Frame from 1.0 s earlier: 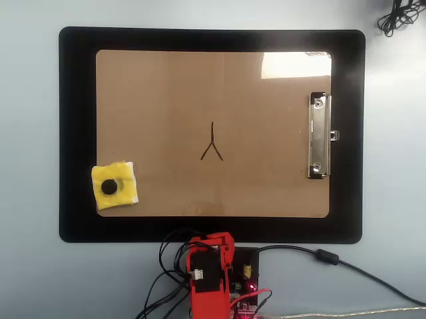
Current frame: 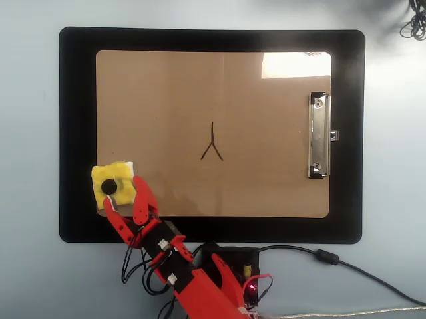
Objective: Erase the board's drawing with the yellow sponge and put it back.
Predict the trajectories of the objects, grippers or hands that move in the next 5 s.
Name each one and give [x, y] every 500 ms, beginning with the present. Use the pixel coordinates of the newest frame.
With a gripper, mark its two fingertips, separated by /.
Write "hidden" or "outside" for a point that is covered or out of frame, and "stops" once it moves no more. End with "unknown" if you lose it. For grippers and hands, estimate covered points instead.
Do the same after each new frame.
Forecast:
yellow sponge with black knob: [114, 185] [114, 185] [114, 186] [113, 187] [188, 187] [213, 179] [217, 123] [214, 161] [214, 160] [204, 166] [199, 148]
red robot gripper: [108, 197]/[136, 177] [96, 191]/[122, 170] [97, 186]/[118, 168] [94, 180]/[105, 170] [180, 171]/[192, 169] [209, 160]/[221, 161] [212, 105]/[224, 107] [209, 143]/[221, 144] [210, 143]/[222, 144] [198, 150]/[210, 150] [192, 131]/[204, 131]

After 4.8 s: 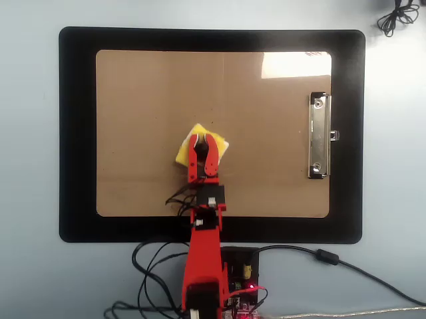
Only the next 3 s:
yellow sponge with black knob: [202, 151] [196, 146] [133, 176] [110, 189] stops
red robot gripper: [195, 134]/[207, 134] [188, 128]/[200, 127] [117, 163]/[129, 157] [89, 177]/[104, 166] [111, 184]/[140, 174] [163, 214]/[192, 207] [201, 239]/[222, 234]

